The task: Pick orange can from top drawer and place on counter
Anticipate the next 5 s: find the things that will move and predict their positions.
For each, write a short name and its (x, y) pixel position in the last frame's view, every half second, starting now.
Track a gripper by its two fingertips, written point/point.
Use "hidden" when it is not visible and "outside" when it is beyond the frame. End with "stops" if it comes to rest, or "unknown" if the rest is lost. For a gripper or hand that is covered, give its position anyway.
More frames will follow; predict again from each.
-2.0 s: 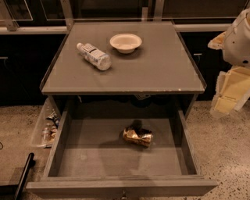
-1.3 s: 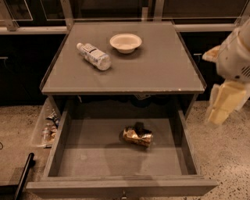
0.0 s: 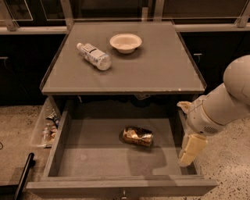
robot gripper: (182, 164)/(178, 104) (172, 164)/(172, 107) (163, 162)/(165, 109) (154, 159)/(158, 111) (146, 157)/(151, 113) (141, 156)/(147, 114) (135, 156)/(142, 114) (133, 149)/(139, 120) (132, 143)/(136, 125) (134, 143)/(138, 125) (136, 144)/(139, 126)

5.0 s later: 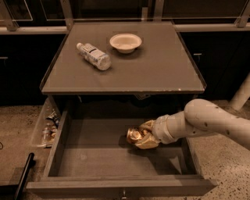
orange can: (142, 137) (148, 122) (155, 106) (159, 93) (157, 86) (156, 78) (154, 65) (153, 60) (154, 58) (155, 59) (157, 60)
robot gripper: (136, 144)/(139, 126) (142, 129)/(146, 110) (149, 114)/(152, 93) (153, 102)/(156, 80) (151, 94)/(154, 72) (150, 86)/(153, 64) (147, 72)/(150, 53) (147, 65)/(151, 48) (147, 63)/(152, 47) (149, 64)/(154, 49) (150, 65)/(155, 50)

